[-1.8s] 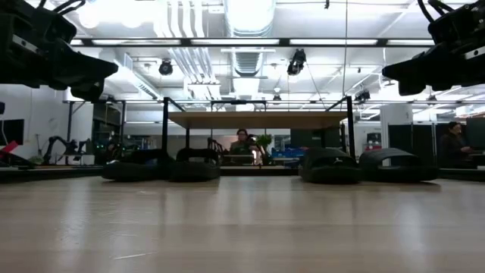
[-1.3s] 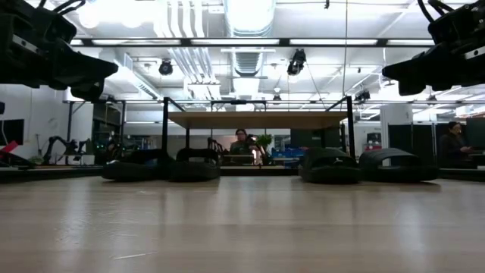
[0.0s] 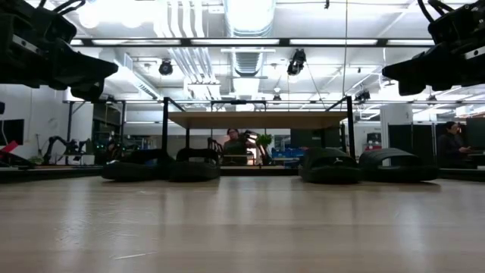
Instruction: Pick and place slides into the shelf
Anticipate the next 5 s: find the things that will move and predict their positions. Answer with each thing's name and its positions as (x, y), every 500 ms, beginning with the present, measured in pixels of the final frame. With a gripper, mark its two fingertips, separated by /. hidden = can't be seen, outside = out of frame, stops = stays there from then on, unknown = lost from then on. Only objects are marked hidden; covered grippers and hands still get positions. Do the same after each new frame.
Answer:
robot's left gripper: (116, 75)/(116, 75) (116, 75)/(116, 75) (116, 75)/(116, 75) (116, 75)/(116, 75) (116, 74)/(116, 74) (119, 62)/(119, 62) (126, 44)/(123, 41) (127, 41)/(122, 34) (127, 40)/(122, 34) (129, 45)/(125, 39) (129, 45)/(125, 40)
robot's right gripper: (383, 72)/(382, 72) (383, 72)/(382, 72) (383, 71)/(382, 71) (383, 71)/(382, 72) (383, 71)/(383, 72) (382, 40)/(382, 40) (369, 32)/(365, 38) (363, 76)/(360, 76) (358, 85)/(356, 86) (365, 96)/(359, 94) (389, 130)/(378, 123)

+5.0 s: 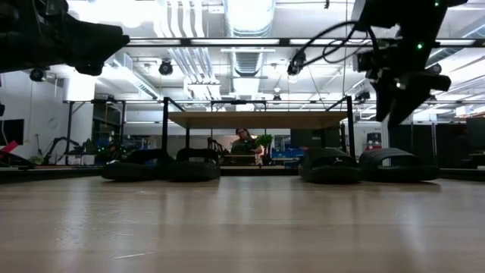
black slide sandal: (399, 165) (399, 165) (399, 165) (399, 165) (400, 164) (404, 158) (409, 139) (408, 122) (403, 110) (390, 93) (375, 77)
black slide sandal with white logo: (330, 166) (330, 166) (330, 166) (330, 166) (330, 166) (330, 166) (330, 166) (330, 166) (330, 166) (322, 166) (319, 166)
robot's right gripper: (389, 130)/(378, 123) (395, 147)/(383, 138) (396, 161)/(384, 148) (397, 167)/(386, 152) (393, 161)/(392, 161) (403, 146)/(403, 146) (405, 117)/(405, 117) (404, 97)/(404, 97) (396, 86)/(396, 86) (386, 66)/(386, 66) (376, 53)/(376, 53)

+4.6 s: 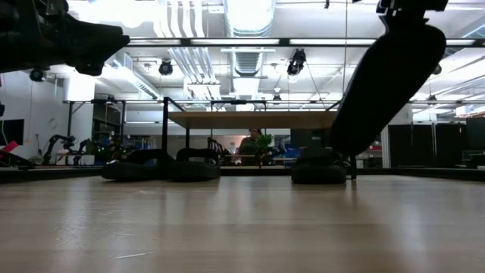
black slide sandal: (387, 89) (372, 74) (352, 49) (311, 19) (274, 3) (254, 0) (254, 0) (252, 0) (242, 0) (223, 0) (211, 0)
robot's left gripper: (129, 45)/(125, 40) (129, 45)/(125, 40) (129, 45)/(125, 40) (133, 40)/(129, 37) (164, 13)/(161, 13) (199, 18)/(201, 23) (213, 7)/(215, 10) (230, 3)/(230, 4) (222, 4)/(222, 5) (198, 4)/(198, 4) outside/(200, 0)
robot's right gripper: (385, 63)/(385, 63) (372, 49)/(372, 49) (357, 26)/(357, 26) outside outside outside outside outside outside outside outside

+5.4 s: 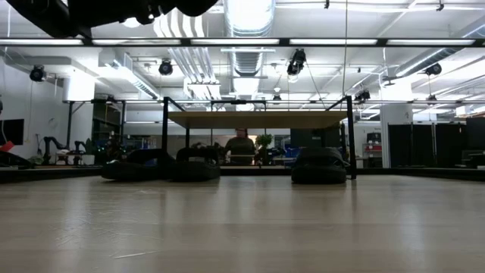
black slide sandal: (201, 0) (205, 0) (208, 0) (219, 3) (230, 6) (238, 8) (235, 6) (234, 6) (237, 8) (243, 15) (243, 8)
robot's left gripper: outside outside outside outside outside/(204, 4) (205, 10)/(211, 19) (205, 9)/(211, 16) (218, 13)/(221, 16) (217, 23)/(218, 26) (219, 32)/(219, 35) (223, 21)/(223, 25)

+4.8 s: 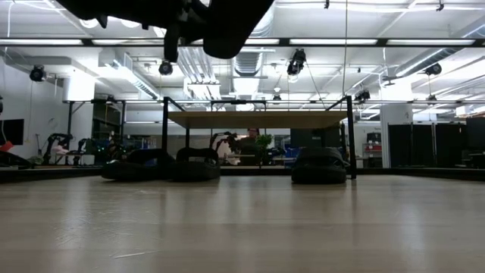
black slide sandal: (241, 9) (246, 8) (251, 7) (257, 6) (255, 9) (268, 26) (256, 32) (251, 38) (250, 39) stops
robot's left gripper: (222, 22)/(222, 26) (231, 23)/(231, 26) (235, 23)/(235, 26) (235, 16)/(235, 20) (233, 9)/(235, 18) (227, 3)/(229, 14) outside/(230, 5) (230, 2)/(234, 16) (229, 4)/(233, 18) (240, 10)/(244, 24) (242, 15)/(243, 20)
robot's right gripper: outside outside outside outside outside (274, 5)/(274, 5) (267, 12)/(267, 12) (258, 14)/(258, 14) (255, 17)/(255, 17) (256, 19)/(256, 19) (256, 21)/(256, 21)

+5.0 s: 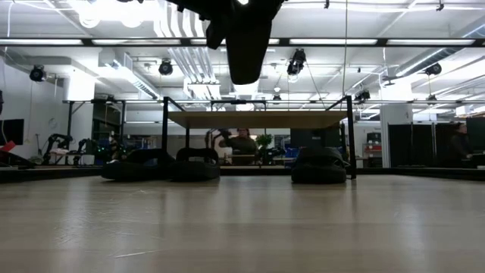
black slide sandal: (249, 42) (242, 42) (236, 42) (224, 67) (210, 88) (207, 94) (203, 97) (201, 99) stops
robot's left gripper: (242, 15)/(243, 20) (239, 21)/(239, 22) (232, 22)/(232, 24) (219, 50)/(219, 51) (208, 74)/(208, 75) (206, 83)/(205, 86) (202, 89)/(201, 94) (199, 87)/(196, 101) (196, 90)/(191, 102) (193, 75)/(188, 87) (189, 59)/(190, 72)
robot's right gripper: (256, 21)/(256, 21) (258, 16)/(260, 14) outside outside outside stops

